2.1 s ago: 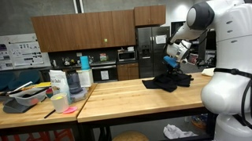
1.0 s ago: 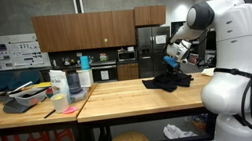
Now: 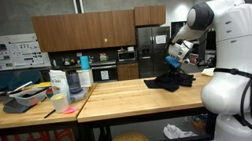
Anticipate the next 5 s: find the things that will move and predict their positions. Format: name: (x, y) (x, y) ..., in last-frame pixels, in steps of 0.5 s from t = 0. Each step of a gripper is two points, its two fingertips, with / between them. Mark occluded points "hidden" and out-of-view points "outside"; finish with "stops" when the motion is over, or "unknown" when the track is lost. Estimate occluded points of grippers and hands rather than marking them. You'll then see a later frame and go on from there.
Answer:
black cloth: (171, 81) (176, 81) (180, 80) (179, 80) (177, 81) (174, 81) (171, 81) (167, 81) stops
gripper: (170, 75)/(170, 74) (176, 75)/(176, 75) (181, 76)/(180, 75) (178, 77)/(178, 76) (174, 77)/(173, 76) (170, 76)/(169, 76) (165, 74)/(165, 74) (163, 73)/(161, 72) stops

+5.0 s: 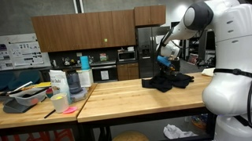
black cloth: (167, 81) (167, 81) (168, 81) (170, 81) (176, 81) (180, 80) (181, 80) (181, 81) (178, 80) (174, 81) (171, 81)
gripper: (163, 74)/(161, 72) (163, 74)/(161, 72) (164, 74)/(164, 74) (171, 77)/(171, 77) (178, 78)/(178, 78) (182, 79)/(182, 78) (185, 80)/(185, 80) (183, 79)/(183, 79) (178, 79)/(177, 79) (172, 78)/(172, 78) (167, 77)/(167, 77)

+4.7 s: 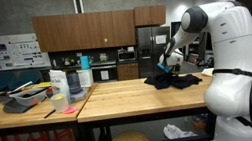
black cloth: (172, 81) (171, 81) (169, 80) (167, 80) (167, 80) (168, 80) (169, 80) (171, 80) (174, 81) stops
gripper: (170, 78)/(169, 78) (166, 77)/(165, 77) (161, 74)/(161, 74) (158, 72)/(157, 72) (158, 71)/(157, 71) (162, 71)/(161, 70) (163, 72)/(163, 72) (168, 73)/(168, 73) (171, 73)/(171, 73) (170, 73)/(170, 73) (168, 71)/(168, 71)

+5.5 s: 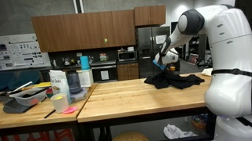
black cloth: (173, 80) (169, 80) (165, 80) stops
gripper: (163, 73)/(163, 72) (160, 72)/(160, 71) (157, 68)/(157, 68) (157, 67)/(157, 67) (160, 67)/(160, 67) stops

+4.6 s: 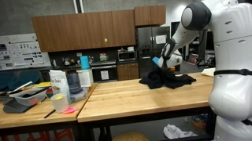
gripper: (161, 68)/(160, 67) (160, 68)/(160, 68) (158, 68)/(157, 68) (155, 69)/(155, 69) (153, 71)/(153, 70) (152, 72)/(152, 72) (156, 70)/(156, 69) stops

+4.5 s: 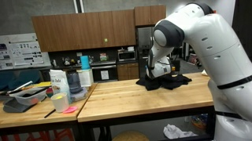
black cloth: (163, 81) (163, 81) (163, 81) (163, 81) (164, 78) (170, 75) (177, 72) (182, 71) (177, 71) (168, 68) (166, 69)
gripper: (157, 69)/(157, 69) (157, 69)/(157, 69) (157, 69)/(157, 69) (157, 68)/(156, 68) (157, 63)/(157, 62) (166, 56)/(166, 55) (175, 51)/(175, 51) (179, 48)/(179, 47) (175, 48)/(175, 48) (166, 47)/(166, 47) (162, 52)/(162, 52)

